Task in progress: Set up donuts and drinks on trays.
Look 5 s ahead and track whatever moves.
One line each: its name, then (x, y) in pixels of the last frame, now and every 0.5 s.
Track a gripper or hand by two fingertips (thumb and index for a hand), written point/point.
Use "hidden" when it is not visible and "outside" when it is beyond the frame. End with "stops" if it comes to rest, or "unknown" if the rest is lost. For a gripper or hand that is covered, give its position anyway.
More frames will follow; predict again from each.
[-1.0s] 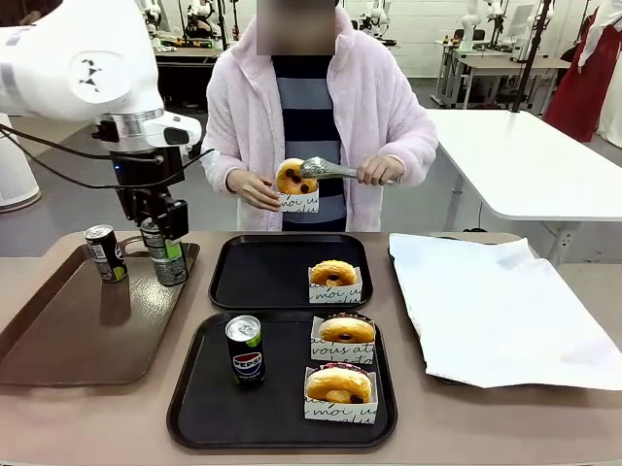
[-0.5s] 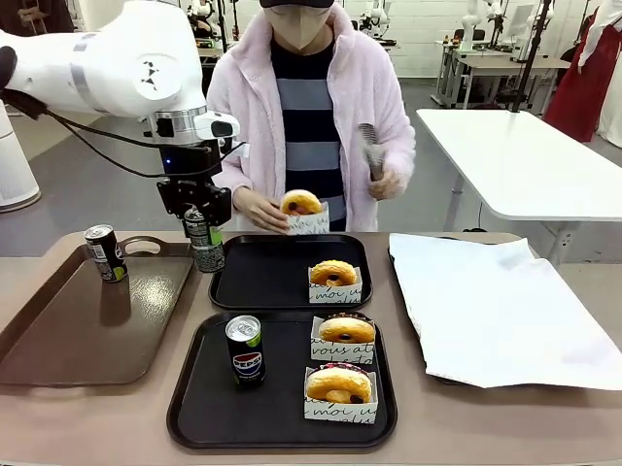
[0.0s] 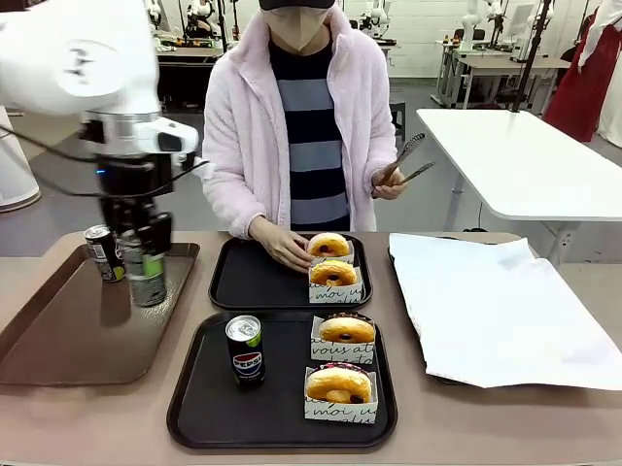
black Pepsi can: (143, 269) (135, 265) (224, 238) (259, 238) (264, 251) (269, 262) stops
metal tongs: (400, 169) (379, 172) (355, 170) (351, 170) (361, 172) (371, 175) (372, 179) stops
hand on the left: (309, 243)/(315, 259) (245, 198)/(245, 207) outside outside outside outside outside outside outside outside outside
hand on the right: (380, 179)/(380, 189) (361, 182)/(356, 193) (339, 181)/(335, 191) (336, 181)/(332, 192) (348, 183)/(344, 194) (359, 186)/(354, 197) stops
robot's left gripper: (152, 273)/(131, 261) (144, 270)/(123, 256) (233, 243)/(209, 236) (272, 239)/(248, 235) (279, 263)/(256, 259) (282, 266)/(253, 260) (286, 264)/(248, 256) (287, 250)/(249, 243) (250, 230)/(207, 220) (240, 242)/(199, 231) (242, 240)/(201, 229)

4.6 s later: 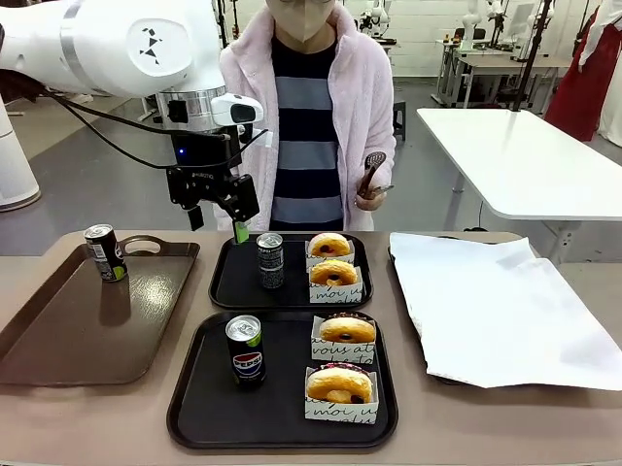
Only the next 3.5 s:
robot's left gripper: (240, 241)/(200, 230) (240, 241)/(199, 230) (136, 270)/(88, 263) (110, 279)/(58, 274) (118, 265)/(68, 270) (60, 244)/(42, 275) outside outside

